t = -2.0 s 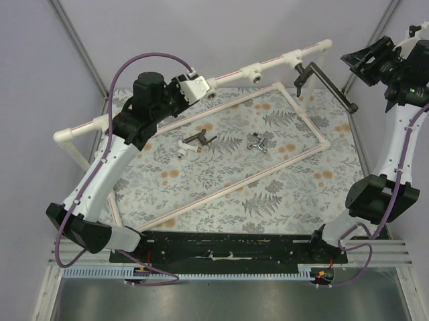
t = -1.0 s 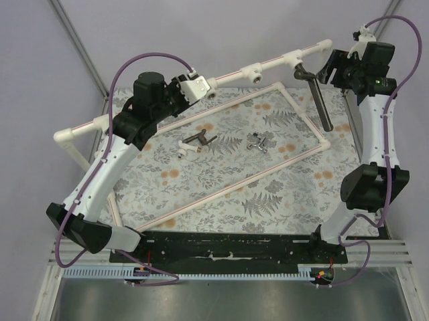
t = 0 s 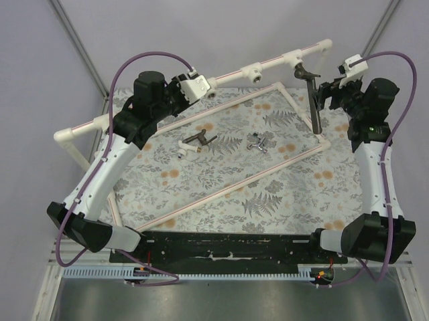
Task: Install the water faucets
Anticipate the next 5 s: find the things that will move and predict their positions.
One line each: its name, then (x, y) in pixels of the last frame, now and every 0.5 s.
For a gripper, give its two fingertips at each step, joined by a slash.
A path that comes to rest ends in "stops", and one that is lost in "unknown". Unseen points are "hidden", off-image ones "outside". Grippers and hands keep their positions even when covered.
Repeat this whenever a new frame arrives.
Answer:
long dark metal faucet: (310, 97) (310, 97) (310, 97) (303, 92) (307, 87) (305, 92) (304, 96) (304, 99) (304, 97) (312, 90) (317, 88)
right gripper: (316, 94)/(319, 109) (324, 66)/(313, 94) (308, 70)/(304, 92) (310, 64)/(294, 80) (302, 65)/(293, 81) (304, 63)/(297, 83) (300, 69)/(299, 85) (298, 75)/(301, 87) (304, 71)/(307, 83) (309, 68)/(305, 78) (319, 66)/(318, 78)

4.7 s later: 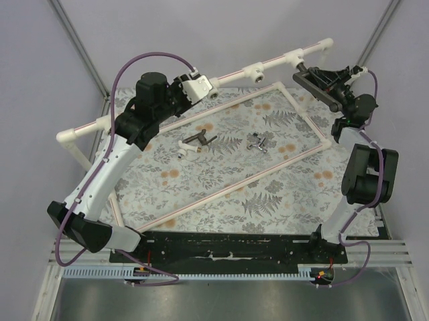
long dark metal faucet: (316, 88) (317, 89) (318, 91) (312, 96) hidden hidden hidden (322, 94) hidden hidden hidden
right gripper: (310, 68)/(305, 77) (326, 65)/(328, 79) (342, 63)/(352, 82) (294, 80)/(298, 92) (274, 80)/(285, 92) (292, 79)/(302, 91) (310, 78)/(319, 90) (329, 76)/(336, 89) (305, 81)/(317, 92) (285, 84)/(300, 93) (297, 74)/(309, 85)

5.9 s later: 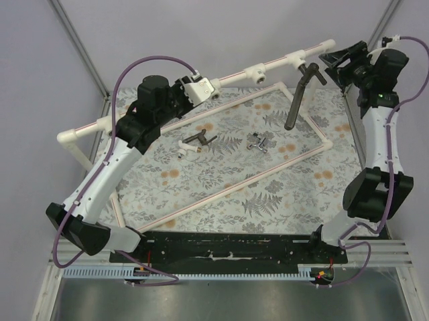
long dark metal faucet: (304, 94) (304, 98) (304, 91) (305, 83) (306, 79) (309, 90) (309, 92) (309, 93) (310, 94) stops
right gripper: (319, 56)/(326, 72) (302, 73)/(306, 89) (301, 71)/(302, 86) (302, 67)/(301, 80) (308, 62)/(304, 78) (331, 55)/(335, 81) (324, 74)/(335, 84) (294, 97)/(307, 100) (289, 82)/(300, 95) (304, 77)/(312, 85) (324, 66)/(334, 76)

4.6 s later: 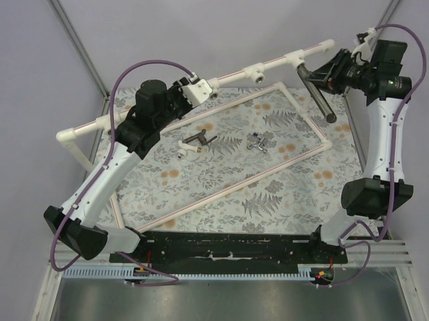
long dark metal faucet: (316, 94) (312, 95) (311, 96) (320, 91) (324, 89) (324, 89) hidden hidden hidden (317, 95) (316, 95)
right gripper: (308, 76)/(314, 83) (317, 70)/(328, 77) (295, 84)/(309, 83) (299, 82)/(308, 87) (302, 74)/(309, 81) (311, 68)/(320, 77) (301, 78)/(313, 80) (292, 85)/(304, 82) (292, 80)/(305, 81) (303, 83)/(316, 81) (313, 86)/(328, 88)

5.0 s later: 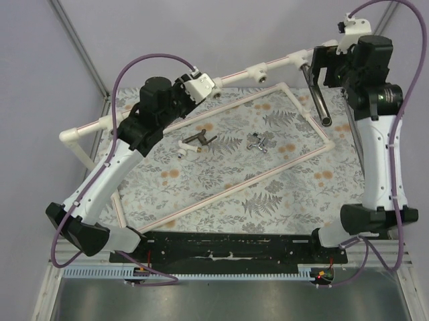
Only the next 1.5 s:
left gripper: (193, 98)/(187, 84) (172, 118)/(174, 90) (129, 160)/(128, 131) (107, 188)/(101, 159)
right gripper: (312, 84)/(327, 85) (329, 121)/(344, 130) (329, 155)/(340, 144) (330, 174)/(337, 148)

